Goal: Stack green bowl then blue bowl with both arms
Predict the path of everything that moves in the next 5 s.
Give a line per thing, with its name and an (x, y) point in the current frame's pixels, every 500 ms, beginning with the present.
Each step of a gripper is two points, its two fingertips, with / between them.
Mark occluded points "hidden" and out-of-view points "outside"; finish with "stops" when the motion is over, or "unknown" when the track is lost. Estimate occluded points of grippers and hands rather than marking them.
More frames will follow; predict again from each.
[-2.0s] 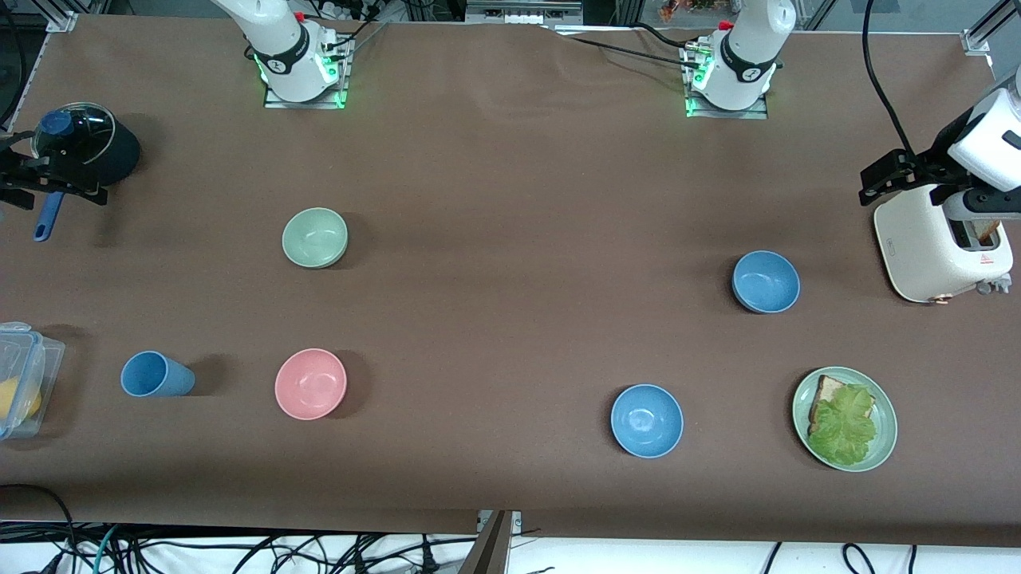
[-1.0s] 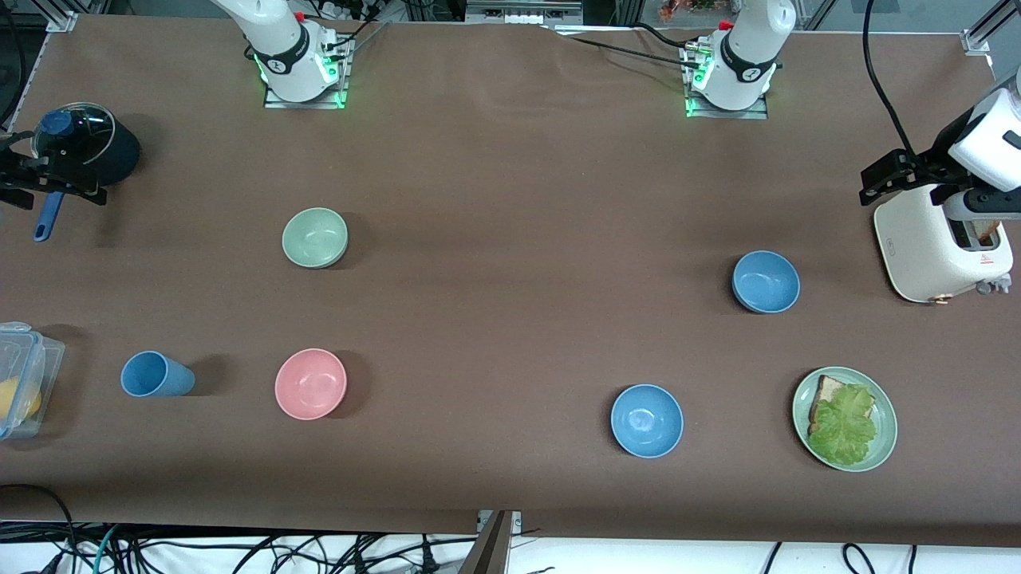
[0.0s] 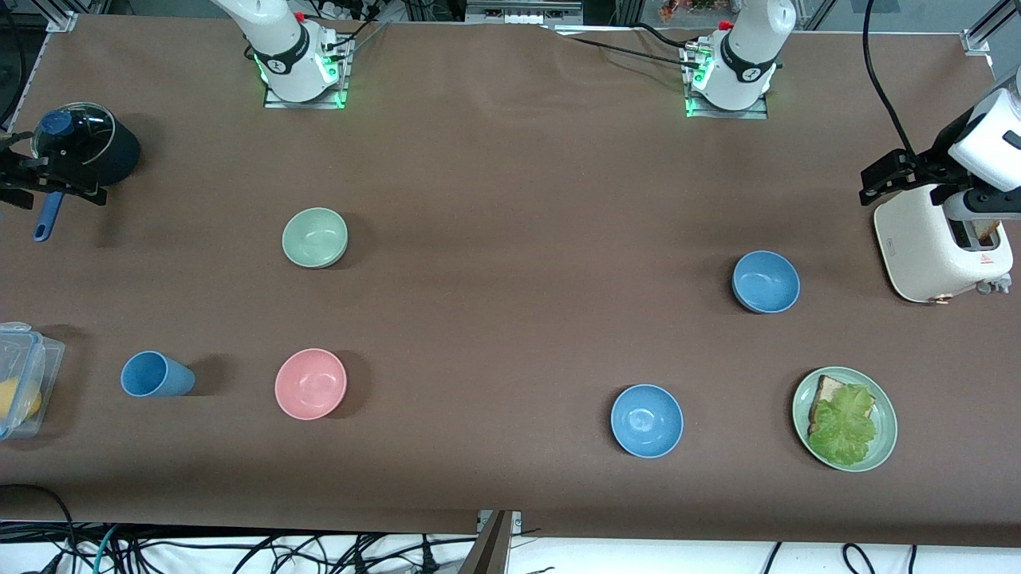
green bowl: (314, 238) (314, 238) (314, 238) (314, 238) (314, 238) (314, 238) (314, 238) (314, 237) (317, 237) (345, 241) (434, 247)
robot's right gripper: (35, 203)/(102, 199) (35, 203)/(102, 199) (46, 216)/(111, 212) (102, 241)/(160, 237) (180, 260)/(229, 259) (242, 246)/(285, 247) (258, 239)/(298, 240) (277, 240)/(297, 240) (285, 241)/(289, 241) (309, 248)/(312, 248) (402, 251)/(406, 250)

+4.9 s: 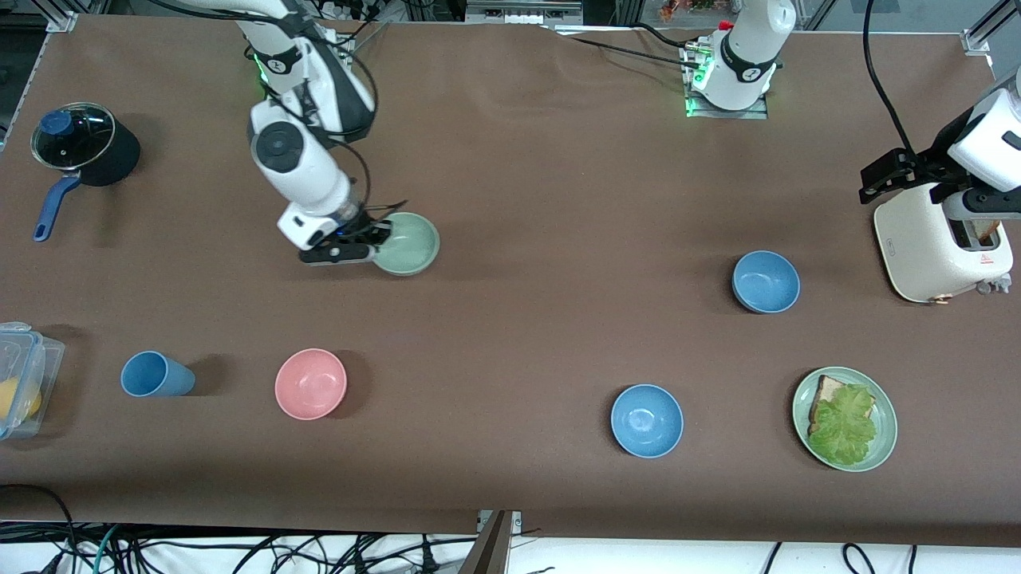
green bowl: (405, 244) (504, 256) (526, 253) (534, 251) stops
robot's left gripper: (864, 197)/(930, 196) (864, 197)/(930, 196) (864, 197)/(930, 196) (864, 197)/(930, 196) (864, 197)/(930, 196) (864, 197)/(930, 196) (859, 200)/(922, 199) (824, 246)/(877, 250) (783, 273)/(827, 288) (771, 283)/(809, 298) (777, 289)/(793, 296)
robot's right gripper: (370, 250)/(374, 249) (475, 258)/(479, 258) (502, 254)/(505, 255) (503, 250)/(511, 250) (479, 247)/(517, 248) (336, 262)/(389, 253) (188, 271)/(249, 268) (123, 261)/(184, 263) (51, 236)/(116, 242) (52, 226)/(116, 231) (60, 226)/(123, 231)

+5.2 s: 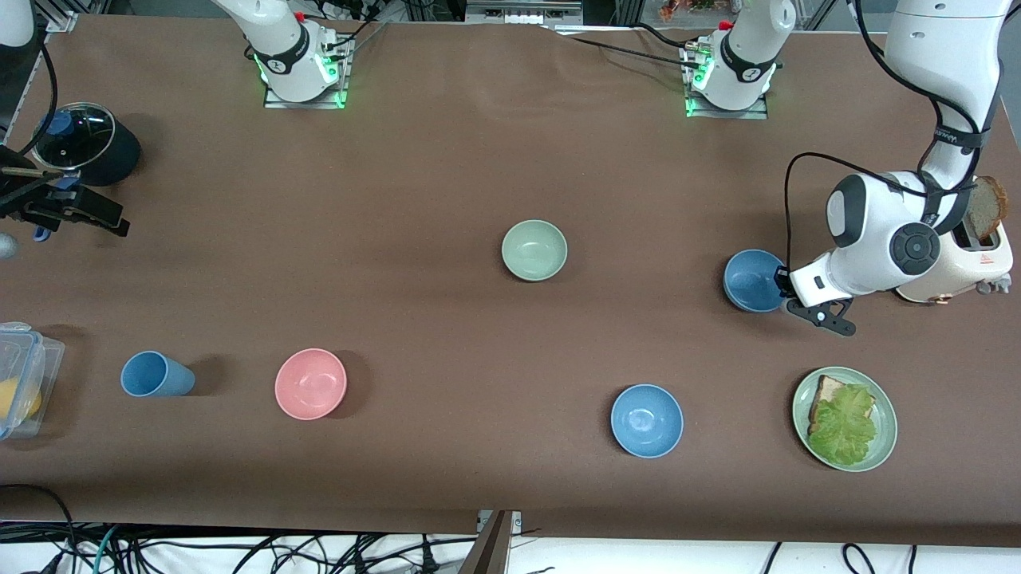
blue bowl: (756, 281) (766, 279) (730, 275) (635, 260) (552, 242) (531, 241) (533, 247) stops
robot's left gripper: (784, 293)/(787, 294) (794, 293)/(796, 294) (774, 287)/(776, 288) (662, 268)/(664, 268) (581, 244)/(583, 244) (559, 242)/(561, 242) (560, 245)/(566, 245) (551, 250)/(591, 252) (654, 247)/(709, 238) (802, 226)/(865, 221) (821, 198)/(884, 197)

